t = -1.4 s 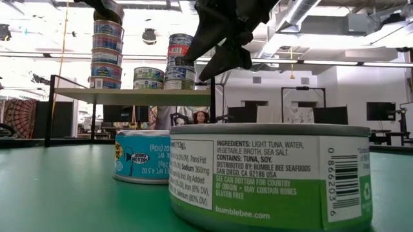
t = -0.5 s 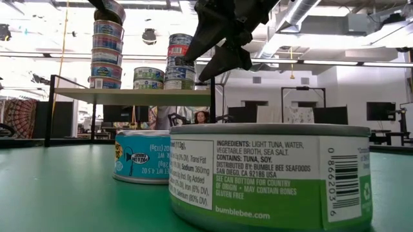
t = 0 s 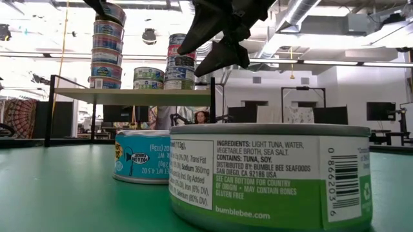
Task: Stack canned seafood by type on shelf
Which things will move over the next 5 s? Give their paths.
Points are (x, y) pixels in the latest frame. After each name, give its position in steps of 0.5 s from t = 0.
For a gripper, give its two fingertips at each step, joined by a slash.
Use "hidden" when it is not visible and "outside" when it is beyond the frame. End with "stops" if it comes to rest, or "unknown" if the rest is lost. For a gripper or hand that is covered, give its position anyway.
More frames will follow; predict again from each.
green and white Bumble Bee tuna can: (270, 179) (270, 179) (270, 179) (270, 179) (270, 179) (270, 179) (279, 140) (289, 116) (288, 120) (294, 120) (298, 122)
robot's left gripper: (106, 10)/(103, 16) (103, 10)/(102, 15) (126, 4)/(115, 2) (139, 27)/(122, 17) (138, 41)/(129, 6) (141, 28)/outside (138, 24)/outside (139, 24)/outside (141, 14)/outside (143, 52)/(141, 22) (135, 63)/(136, 38)
robot's right gripper: (182, 56)/(197, 76) (181, 56)/(196, 76) (204, 59)/(208, 82) (245, 70)/(241, 95) (284, 59)/(269, 104) (276, 106)/(272, 139) (280, 139)/(278, 157) (294, 175)/(296, 175) (299, 92)/(301, 106) outside/(282, 53) (268, 65)/(291, 85)

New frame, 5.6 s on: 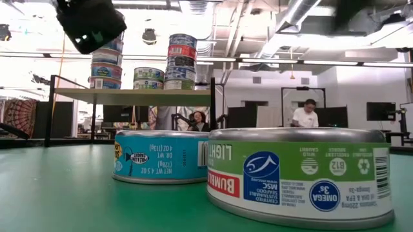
green and white Bumble Bee tuna can: (300, 177) (300, 177) (283, 174) (244, 166) (228, 152) (237, 151) (235, 151) (225, 150) stops
teal tuna can: (167, 157) (167, 157) (163, 156) (150, 155) (128, 151) (126, 151) (115, 151) stops
robot's left gripper: (122, 27)/outside (194, 73)/(169, 32) (220, 112)/(198, 115) (212, 137)/(191, 148) (195, 121)/(187, 129) (185, 146)/(180, 142) (199, 134)/(194, 133) (196, 142)/(191, 138) (179, 127)/(172, 122) (193, 96)/(188, 85) (189, 108)/(182, 100)
robot's right gripper: (334, 11)/(319, 49) outside/(382, 163) (373, 175)/(337, 173) (270, 152)/(272, 156) (228, 83)/(241, 99) (294, 135)/(293, 138) (300, 152)/(295, 157) (237, 121)/(242, 134) (275, 114)/(269, 125) (294, 112)/(288, 121) (291, 122)/(286, 130)

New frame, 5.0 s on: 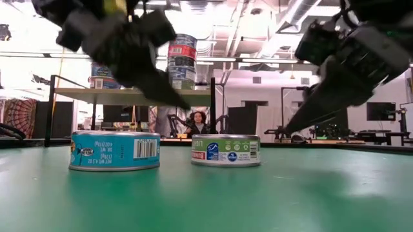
green and white Bumble Bee tuna can: (226, 150) (224, 150) (209, 150) (203, 137) (203, 130) (223, 145) (227, 148) (228, 148) (234, 142) (244, 133) (247, 130)
robot's left gripper: (189, 108)/(182, 100) (179, 140)/(169, 139) (173, 155)/(163, 157) (185, 153)/(175, 153) (191, 145)/(186, 142) (184, 140)/(180, 135) (196, 123)/(199, 116) (194, 126)/(196, 115) (199, 109)/(201, 96) (199, 111)/(199, 98) (199, 104)/(204, 92)
robot's right gripper: (291, 122)/(286, 130) (260, 161)/(258, 160) (246, 164)/(248, 162) (224, 145)/(227, 145) (182, 94)/(193, 101) (201, 93)/(210, 98) (251, 112)/(257, 123) (250, 141)/(260, 150) (267, 154)/(275, 159) (272, 143)/(278, 149) (250, 72)/(257, 85)

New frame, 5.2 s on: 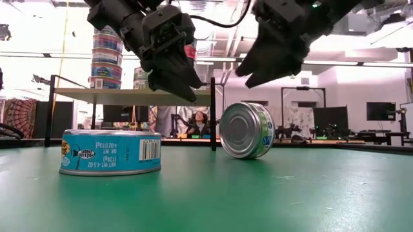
green and white Bumble Bee tuna can: (247, 130) (248, 130) (248, 130) (246, 131) (239, 129) (232, 91) (224, 31) (213, 14) (207, 1) (169, 12) (145, 30)
robot's left gripper: (195, 99)/(199, 88) (180, 99)/(184, 88) (177, 102)/(181, 91) (174, 103)/(179, 91) (180, 97)/(183, 83) (184, 73)/(187, 52) (201, 26)/(200, 5) (203, 21)/(203, 2) (203, 6)/outside (162, 12)/(163, 8) (136, 39)/(137, 44)
robot's right gripper: (238, 77)/(247, 87) (239, 99)/(252, 106) (237, 91)/(249, 100) (239, 108)/(257, 114) (234, 135)/(249, 134) (237, 109)/(242, 109) (229, 34)/(232, 41) (217, 4)/(220, 14) outside/(213, 1) outside outside

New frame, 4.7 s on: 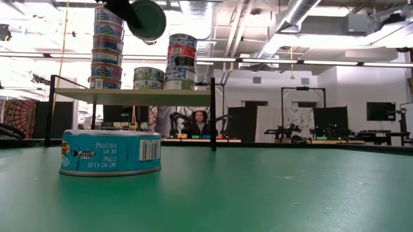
green and white Bumble Bee tuna can: (146, 19) (143, 37) (145, 40) (149, 52) (150, 58) (150, 61) (150, 61) (149, 61) (143, 59) stops
small green and white tuna can: (149, 75) (149, 75) (149, 75) (149, 75) (149, 75) (149, 75) (149, 74) (147, 74) (141, 70) stops
small green and white tuna can: (148, 85) (148, 85) (148, 85) (148, 85) (148, 85) (148, 85) (148, 85) (147, 85) (140, 82) stops
robot's left gripper: (140, 25)/(142, 26) (135, 38)/(136, 43) (138, 37)/(137, 44) (143, 49)/(141, 55) (145, 55)/(142, 61) (145, 58)/(141, 66) (144, 59)/(138, 68) (141, 60)/(136, 68) (139, 57)/(133, 63) (138, 59)/(131, 64) (136, 58)/(128, 62)

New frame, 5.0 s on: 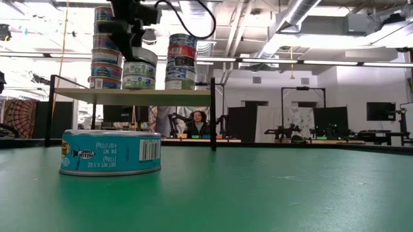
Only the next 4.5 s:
teal tuna can: (111, 153) (111, 153) (111, 153) (111, 153) (111, 153) (111, 153) (109, 152) (108, 151) (114, 137) (117, 119)
robot's left gripper: (136, 58)/(128, 62) (136, 58)/(129, 61) (145, 43)/(138, 43) (148, 12)/outside (86, 82)/(59, 58) (71, 113)/(44, 99) (75, 137)/(37, 126) (100, 157)/(66, 169) (111, 156)/(88, 161) (116, 154)/(97, 156)
robot's right gripper: outside outside outside outside (255, 19)/(256, 51) (206, 112)/(215, 133) (157, 155)/(176, 163) (155, 154)/(173, 152) (143, 139)/(162, 143) (117, 75)/(141, 91)

